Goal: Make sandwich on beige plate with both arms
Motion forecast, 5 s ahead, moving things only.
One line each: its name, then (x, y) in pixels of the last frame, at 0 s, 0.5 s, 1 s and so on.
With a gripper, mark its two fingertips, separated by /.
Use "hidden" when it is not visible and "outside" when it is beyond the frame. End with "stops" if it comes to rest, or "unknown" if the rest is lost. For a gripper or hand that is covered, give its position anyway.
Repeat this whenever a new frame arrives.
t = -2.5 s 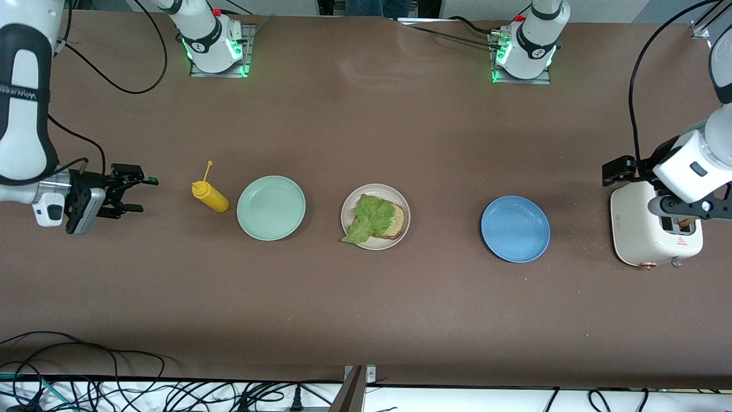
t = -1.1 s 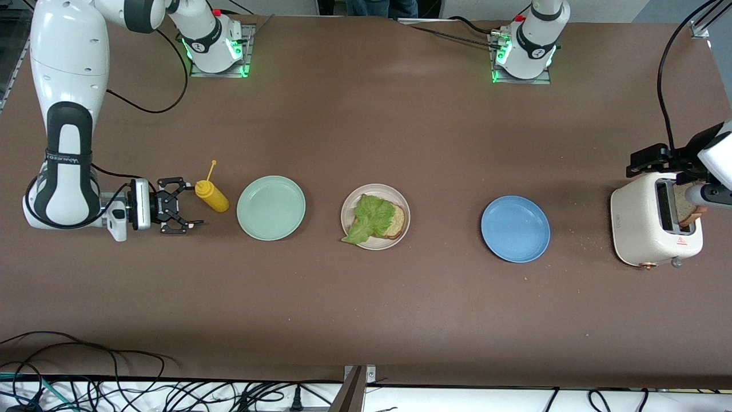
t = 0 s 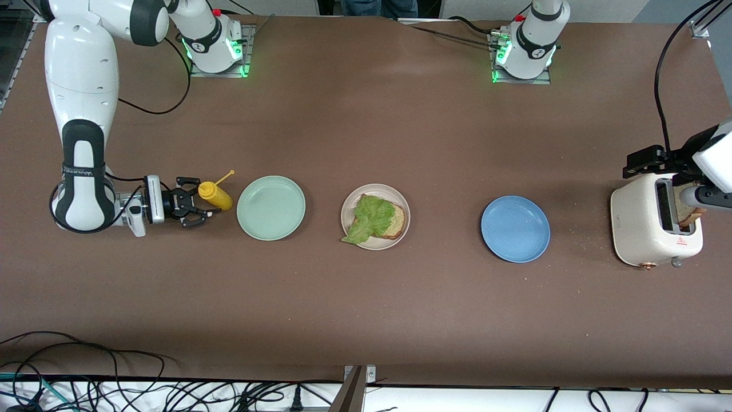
yellow mustard bottle: (215, 196) (215, 204) (215, 213) (215, 221) (243, 222) (271, 216) (298, 209) (297, 213) (262, 223) (231, 235) (216, 224)
robot's right gripper: (220, 209)/(217, 188) (222, 201)/(221, 195) (210, 208)/(210, 206) (214, 221)/(214, 219) (235, 222)/(236, 220) (255, 219)/(255, 217) (291, 212)/(291, 210) (295, 213)/(295, 211) (261, 227)/(262, 225) (222, 241)/(223, 239) (212, 222)/(212, 220)

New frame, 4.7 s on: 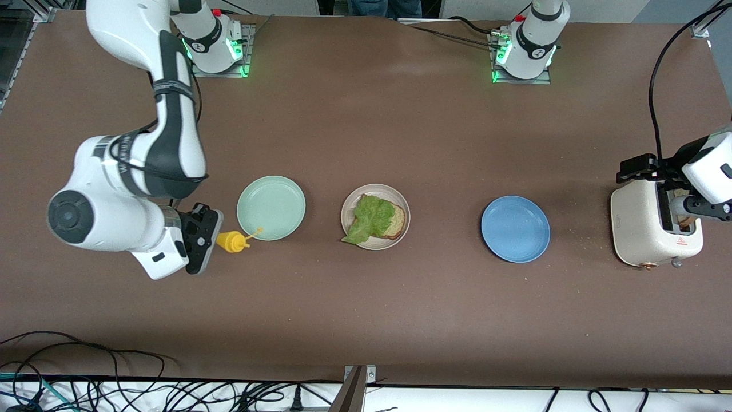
yellow mustard bottle: (226, 240) (206, 217) (192, 207) (195, 198) (203, 200) stops
robot's left gripper: (619, 178)/(664, 185) (619, 177)/(663, 185) (618, 178)/(663, 185) (617, 178)/(661, 185) (617, 178)/(661, 186) (617, 179)/(661, 186) (617, 179)/(660, 186) (616, 179)/(660, 186) (619, 180)/(663, 187) (641, 182)/(684, 187) (678, 184)/(723, 191)
robot's right gripper: (214, 236)/(215, 234) (200, 218)/(201, 217) (191, 209)/(191, 207) (201, 197)/(201, 196) (215, 202)/(215, 200) (217, 207)/(216, 202) (206, 219)/(206, 196) (166, 219)/(165, 187) (132, 217)/(131, 185) (123, 218)/(127, 189) (102, 197)/(124, 171)

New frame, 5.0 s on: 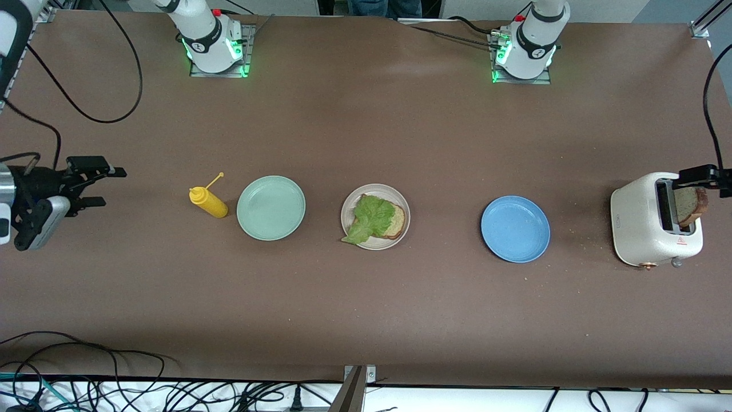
slice of toast bread: (690, 204) (689, 201) (689, 201) (688, 201) (688, 201) (687, 201) (687, 202) (688, 203) (688, 205) (583, 195) (473, 184)
robot's left gripper: (675, 184)/(719, 191) (693, 192)/outside (696, 196)/outside (687, 201)/(729, 206) (676, 196)/(715, 201) (683, 193)/(699, 196) (686, 193)/(691, 195) (696, 193)/(700, 194) (700, 192)/(704, 193) (587, 185)/(590, 187) (485, 181)/(487, 182)
robot's right gripper: (105, 200)/(124, 173) (73, 171)/(111, 155) (63, 160)/(108, 152) (32, 141)/(79, 139) (55, 131)/(99, 136) (51, 136)/(96, 141) stops

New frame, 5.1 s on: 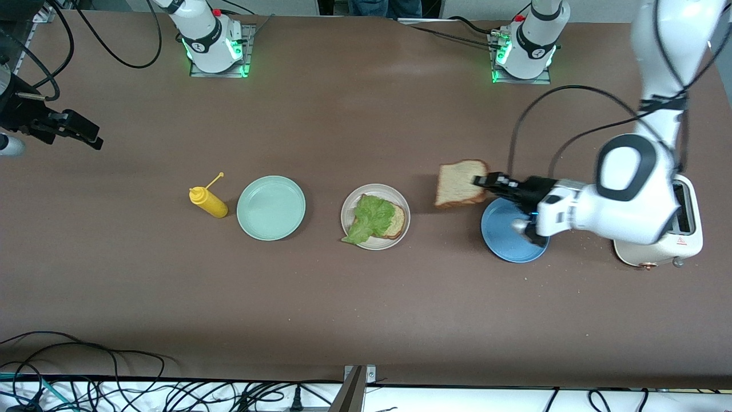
slice of toast bread: (461, 183) (410, 190) (376, 203) (367, 211) (365, 214) (366, 217) (370, 217) stops
robot's left gripper: (476, 179)/(478, 181) (418, 187)/(420, 187) (385, 199)/(387, 199) (374, 205)/(376, 205) (373, 207)/(375, 207) (376, 210)/(378, 210) (383, 212)/(391, 214) (388, 216)/(412, 222) (417, 227)/(445, 235) (471, 227)/(502, 237) (520, 225)/(555, 233)

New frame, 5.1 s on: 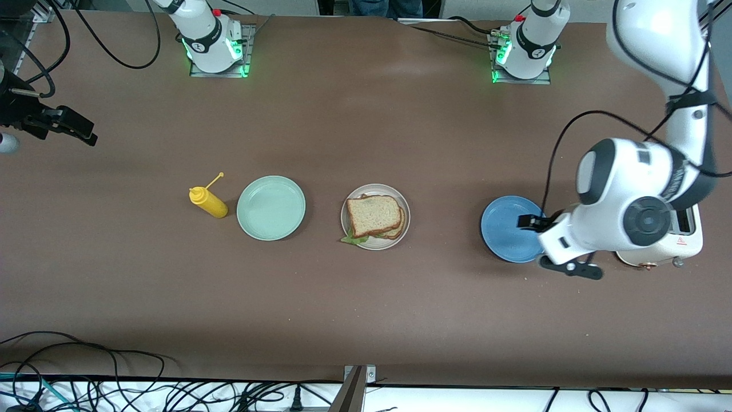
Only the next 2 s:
robot's left gripper: (525, 223)/(561, 231) (564, 200)/(605, 206) (606, 155)/(653, 159) (609, 123)/(655, 126) (617, 130)/(663, 131)

